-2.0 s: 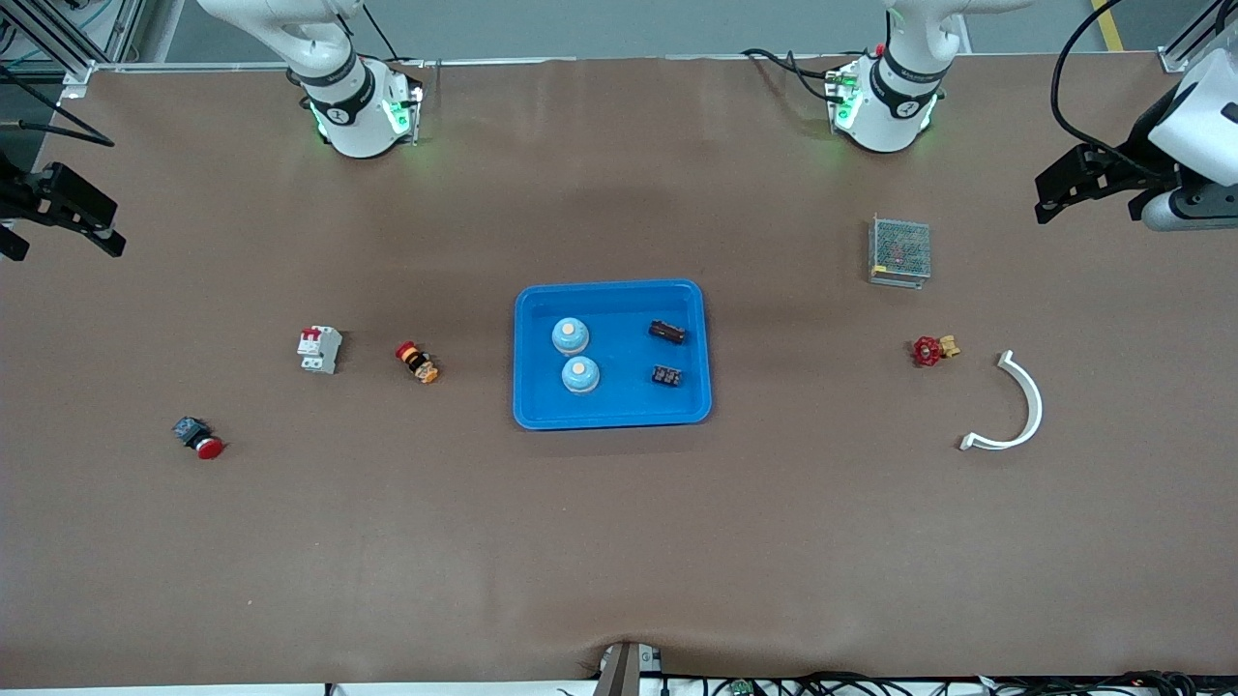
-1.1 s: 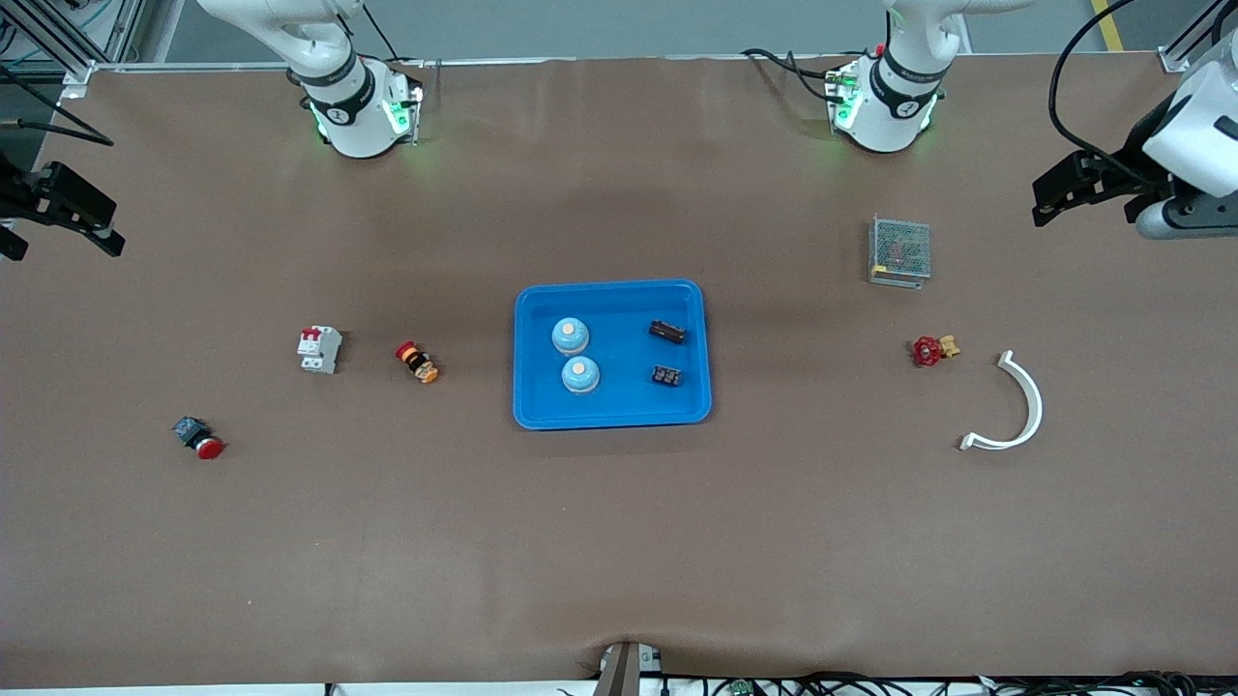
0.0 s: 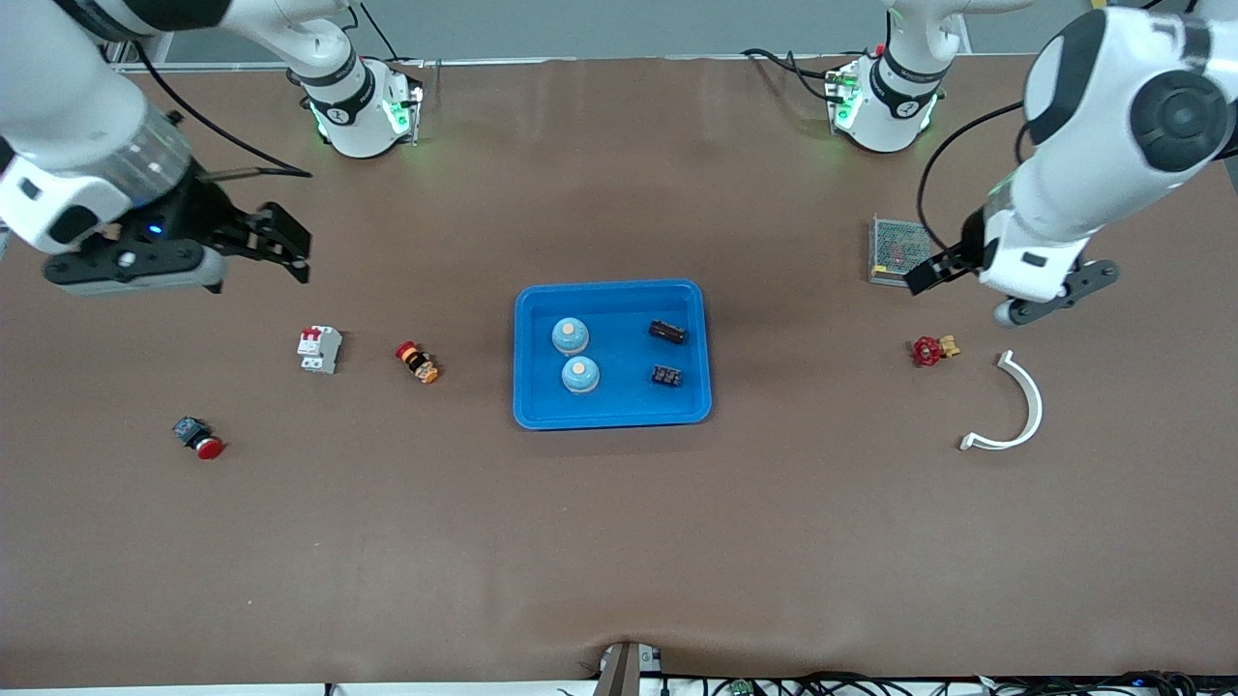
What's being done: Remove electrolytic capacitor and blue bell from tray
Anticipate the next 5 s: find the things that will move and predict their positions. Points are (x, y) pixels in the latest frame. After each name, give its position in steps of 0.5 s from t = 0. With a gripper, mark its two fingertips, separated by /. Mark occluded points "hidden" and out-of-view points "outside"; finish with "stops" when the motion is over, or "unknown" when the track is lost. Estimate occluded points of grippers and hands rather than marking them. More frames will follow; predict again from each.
robot's left gripper: (914, 288)/(971, 261) (833, 312)/(874, 271) (778, 341)/(804, 295) (720, 350)/(736, 309) (681, 342)/(691, 309) (664, 347)/(670, 319) (658, 347)/(663, 323) (659, 354)/(664, 339) (695, 352)/(702, 337) (783, 364)/(791, 347) (851, 350)/(861, 335)
robot's right gripper: (225, 286)/(305, 277) (337, 310)/(407, 302) (406, 332)/(471, 326) (473, 330)/(534, 324) (498, 337)/(557, 330) (512, 340)/(567, 334) (529, 327)/(583, 321) (529, 330)/(581, 324) (541, 332)/(591, 325) stops

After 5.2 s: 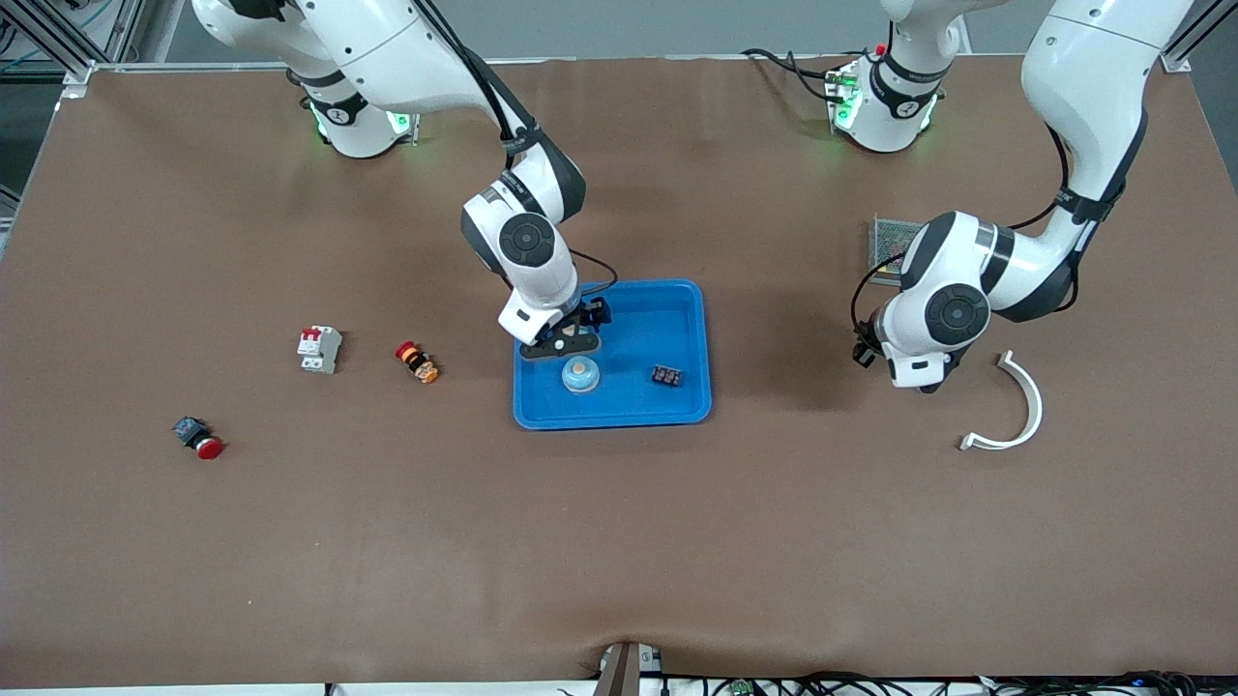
light blue bell: hidden hidden hidden hidden hidden hidden (482, 349) (405, 363) (327, 377) (259, 390) (235, 394)
robot's left gripper: (862, 341)/(873, 327) (881, 327)/(892, 314) (878, 326)/(890, 314) (873, 341)/(896, 315) (868, 373)/(898, 331) (830, 392)/(854, 344) (757, 398)/(773, 347) (694, 389)/(706, 339) (669, 392)/(676, 354) (657, 391)/(662, 359) (661, 391)/(665, 361)
robot's right gripper: (547, 335)/(595, 327) (547, 335)/(594, 329) (549, 337)/(595, 330) (556, 337)/(589, 332) (558, 339)/(591, 334) (545, 337)/(580, 333) (458, 349)/(496, 337) (355, 379)/(391, 359) (269, 395)/(302, 370) (237, 398)/(269, 372) (219, 406)/(249, 380)

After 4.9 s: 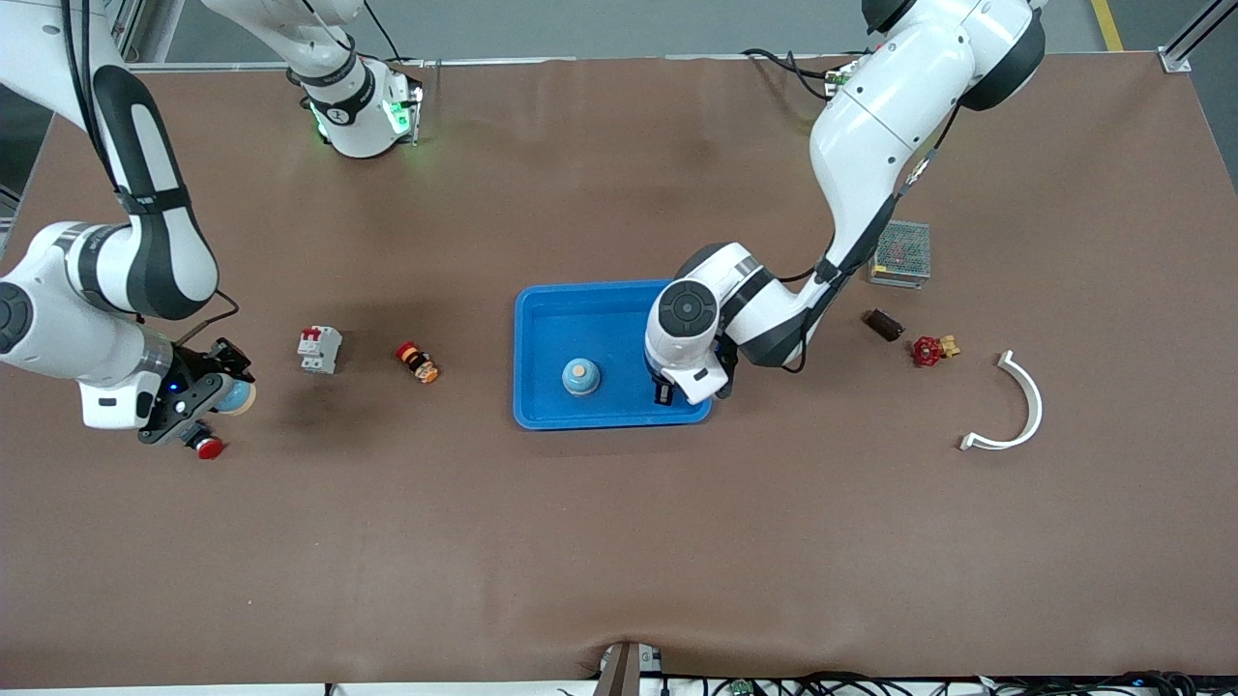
robot's left gripper: (661, 391)/(665, 361) (664, 388)/(666, 371) (669, 394)/(672, 376) (734, 403)/(739, 384) (811, 403)/(819, 383) (873, 399)/(884, 382) (920, 401)/(934, 385) (951, 404)/(964, 391) (959, 399)/(973, 387) (970, 403)/(985, 391) (964, 408)/(989, 387)

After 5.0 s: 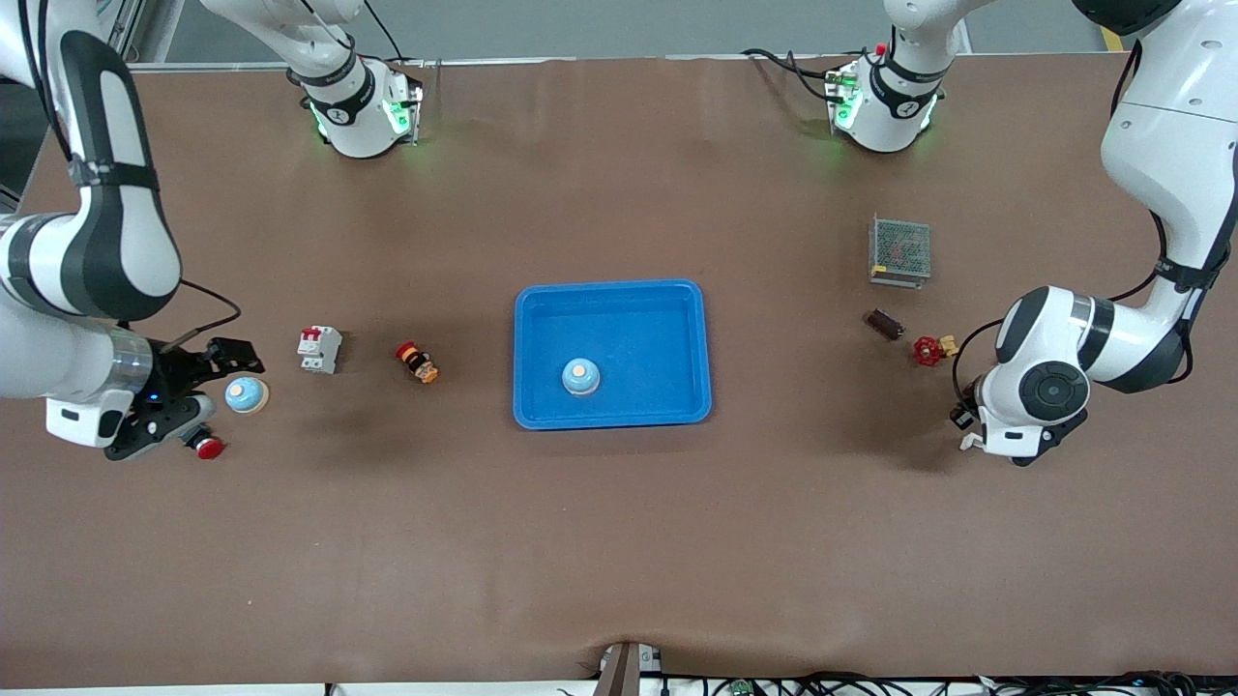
robot's left gripper: (965, 407)/(988, 387) (964, 424)/(1007, 392) (979, 443)/(1029, 416) (1011, 437)/(1070, 413) (1045, 409)/(1113, 388) (1054, 389)/(1126, 368) (1048, 364)/(1123, 342) (1029, 315)/(1108, 295) (1035, 279)/(1113, 262) (1039, 271)/(1120, 259) (1050, 263)/(1132, 255)
robot's right gripper: (208, 398)/(260, 367) (279, 382)/(336, 365) (384, 363)/(444, 359) (467, 346)/(527, 350) (530, 348)/(586, 355) (549, 368)/(602, 375) (545, 374)/(597, 380) (558, 374)/(607, 378) (561, 373)/(610, 377) (553, 377)/(602, 380) (553, 378)/(600, 381)

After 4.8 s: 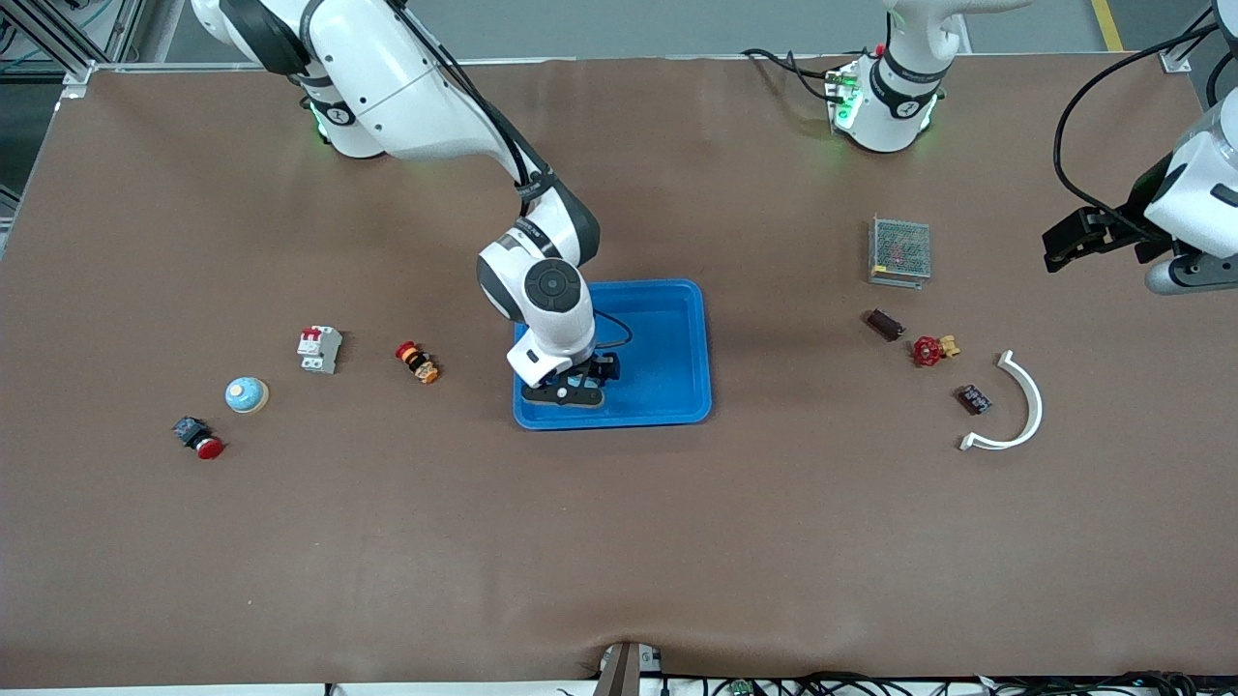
light blue bell: hidden hidden hidden hidden hidden (447, 423) (404, 428) (379, 425) (364, 420) stops
robot's right gripper: (553, 377)/(602, 381) (558, 380)/(597, 383) (561, 381)/(595, 384) (553, 382)/(588, 385) (532, 389)/(569, 390) (444, 422)/(483, 412) (386, 438)/(424, 422) (347, 443)/(382, 425) (345, 431)/(378, 414) stops

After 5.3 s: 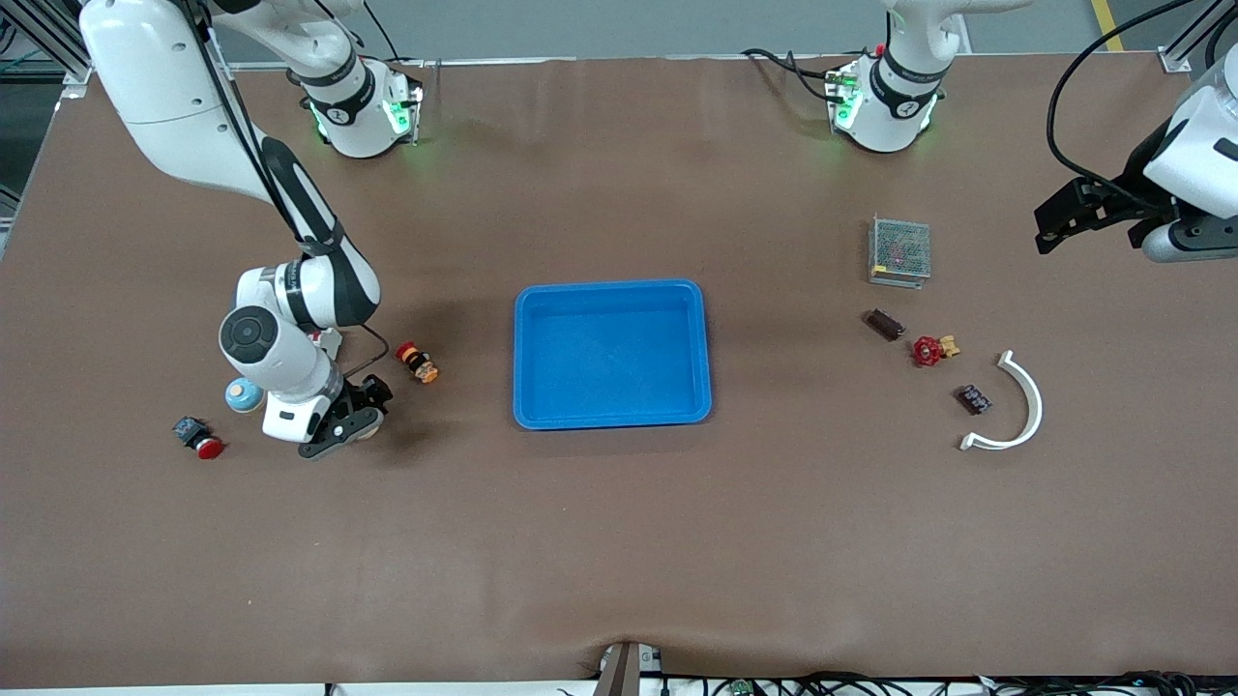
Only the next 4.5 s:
robot's right gripper: (337, 436)/(380, 412) (330, 437)/(378, 412) (324, 398)/(379, 378) (271, 327)/(334, 310) (214, 257)/(285, 243) (129, 232)/(206, 225) (51, 222)/(137, 219) (35, 238)/(121, 237) stops

